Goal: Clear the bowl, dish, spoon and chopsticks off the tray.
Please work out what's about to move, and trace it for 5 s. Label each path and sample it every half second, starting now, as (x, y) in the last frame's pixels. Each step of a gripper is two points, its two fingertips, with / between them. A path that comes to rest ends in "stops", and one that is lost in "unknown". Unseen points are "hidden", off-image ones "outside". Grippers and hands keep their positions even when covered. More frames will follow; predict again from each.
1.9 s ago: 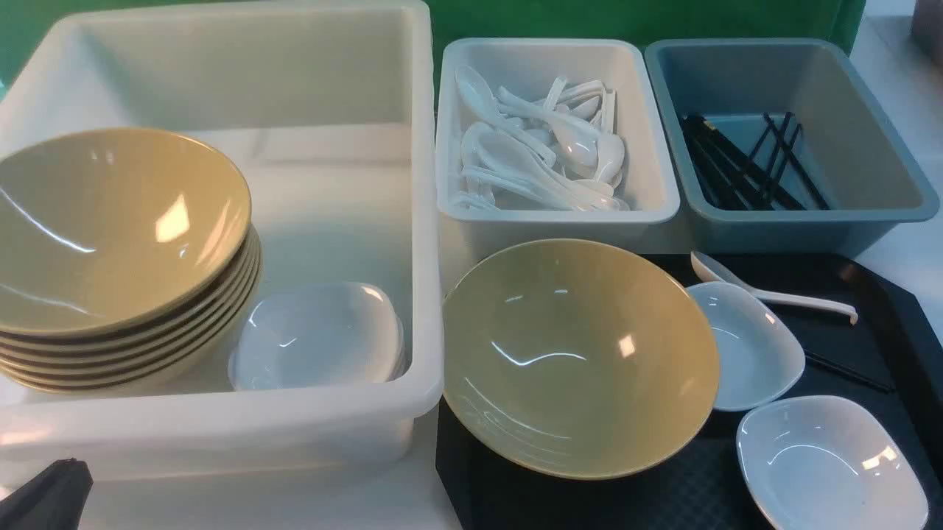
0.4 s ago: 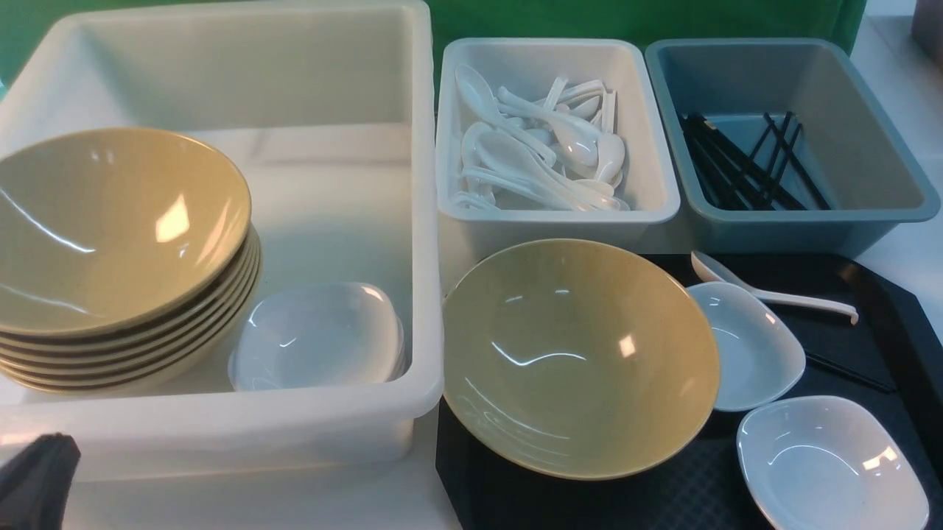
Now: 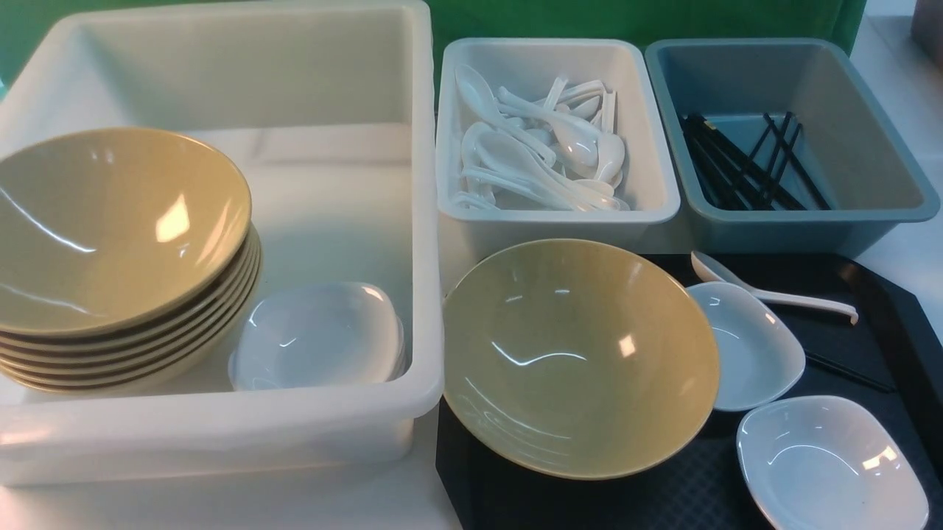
large tan bowl: (581, 359) (581, 359) (581, 359) (581, 359) (581, 359) (591, 367) (631, 398) (633, 399) (647, 397) (669, 319) (544, 146)
small white dish: (729, 346) (729, 346) (729, 346) (729, 346) (729, 346) (732, 344) (744, 337) (745, 337) (747, 336) (740, 340) (740, 340)
robot's left gripper: outside outside outside (292, 189)/(292, 189) (641, 312)/(641, 312) (668, 394)/(668, 394) (748, 385)/(748, 385) (564, 261)/(596, 299) (572, 309)/(586, 328) (611, 206)/(612, 207) outside

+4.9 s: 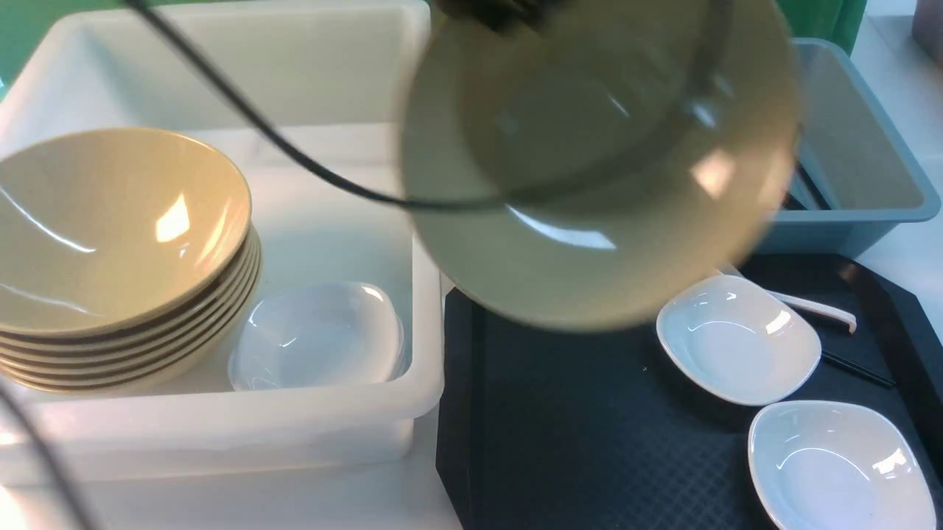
large tan bowl: (600, 140) (320, 172) (96, 199) (96, 207) (97, 215) stops
small white dish: (841, 477) (841, 477) (841, 477) (841, 477) (841, 477) (841, 477) (841, 477) (833, 476) (825, 476) (751, 299) (643, 161)
small white dish: (740, 340) (740, 340) (740, 340) (740, 340) (740, 340) (740, 340) (740, 340) (738, 339) (737, 339) (729, 335) (722, 331)
robot's left gripper: (493, 4)/(495, 5) outside outside outside outside outside (28, 41)/(30, 41) (60, 257)/(63, 258) (24, 355)/(27, 356) (17, 350)/(20, 351) (16, 349)/(19, 351)
robot's right gripper: outside outside outside outside outside outside (929, 455)/outside (898, 473)/outside (867, 471)/(898, 468) (861, 378)/(870, 376) (699, 73)/(706, 68)

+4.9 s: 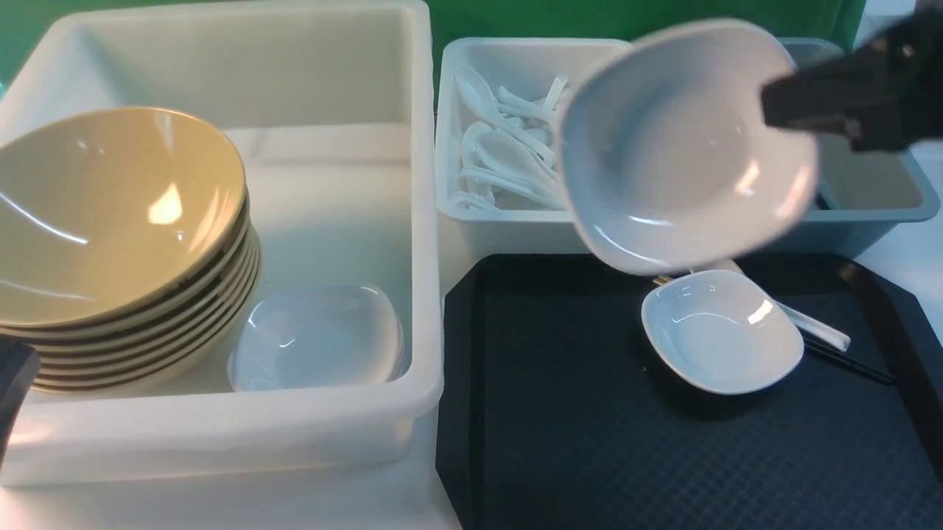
small white dish: (687, 146) (359, 261) (314, 300) (313, 327) (312, 342) stops
small white dish: (722, 331) (722, 331) (722, 331) (722, 331) (722, 331) (711, 339) (744, 261) (639, 252) (451, 301) (314, 337) (314, 336)
robot's left gripper: (16, 350)/(20, 351) (16, 349)/(19, 351) (17, 350)/(20, 351) (17, 350)/(21, 352) (11, 347)/(15, 348) outside/(2, 341) stops
robot's right gripper: (762, 107)/(770, 103) (361, 197)/(365, 188) (328, 269)/(337, 232) (636, 62)/(686, 17) (778, 311)/(828, 295) (745, 349)/(773, 342) (801, 295)/(808, 292) (516, 37)/(523, 31) (366, 265)/(373, 254) (462, 175)/(493, 116) (792, 309)/(835, 282)

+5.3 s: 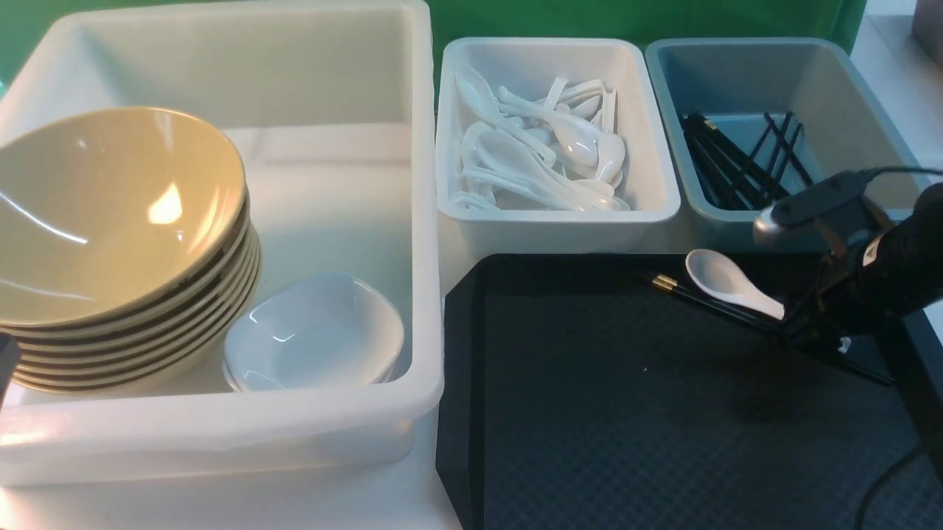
white soup spoon: (763, 299) (720, 206) (667, 84) (560, 45) (502, 166) stops
black gold-tipped chopstick: (774, 336) (770, 331) (771, 333) (772, 334) (772, 334) (768, 344) (757, 373) (759, 180) (745, 107) (732, 164) (731, 165)
black gold-tipped chopstick: (776, 330) (773, 326) (774, 327) (775, 328) (775, 328) (774, 328) (771, 326) (771, 325) (771, 325) (771, 325) (760, 340)
robot's right gripper: (788, 332)/(827, 313) (796, 345)/(804, 341) (737, 234)/(745, 229) (564, 95)/(591, 80) (701, 270)/(732, 246) (717, 339)/(743, 312) (713, 349)/(718, 345) (724, 161)/(730, 154) (751, 40)/(791, 27) (743, 288)/(773, 260) (728, 343)/(748, 322)

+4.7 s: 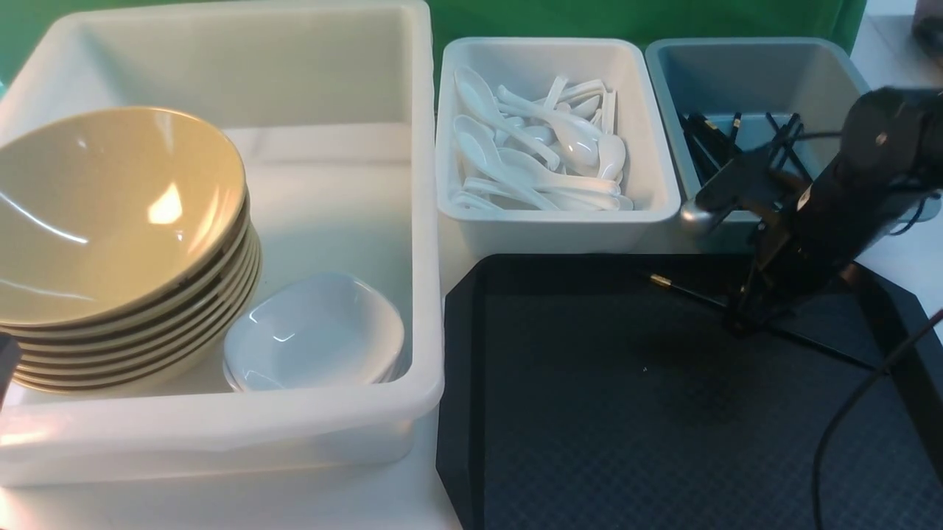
black gold-tipped chopstick: (771, 325) (751, 353) (760, 300) (775, 66) (792, 119) (806, 160) stops
robot's left gripper: outside outside outside (10, 347)/(13, 348) (54, 376)/(58, 377) (65, 383)/(68, 385) (66, 384)/(69, 386) (67, 385)/(70, 387) (67, 386)/(71, 387) (67, 386)/(71, 387) (59, 422)/(61, 423)
robot's right gripper: (733, 329)/(761, 300) (722, 340)/(725, 335) (729, 283)/(733, 277) (762, 46)/(785, 37) outside outside outside outside outside stops

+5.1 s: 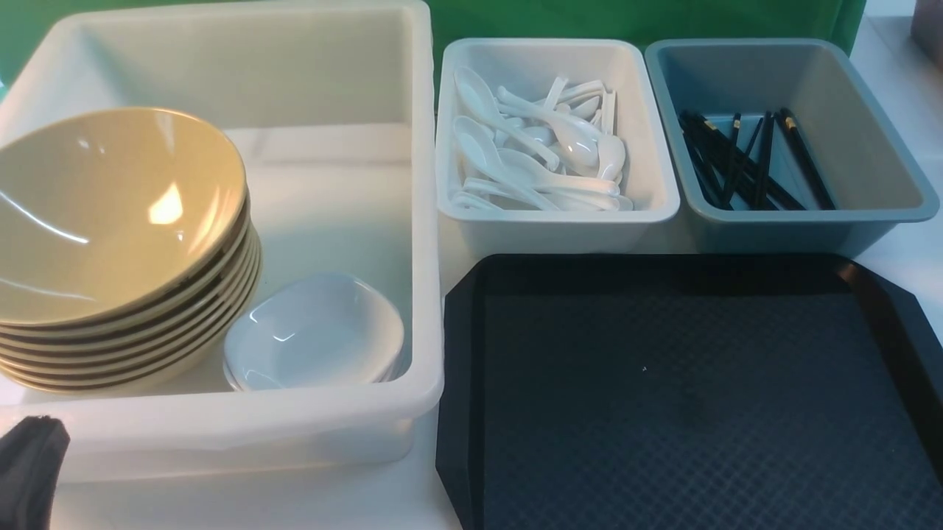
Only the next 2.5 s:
robot's left gripper: (51, 430)/(53, 431) (71, 476)/(73, 476) (79, 477)/(81, 478) stops

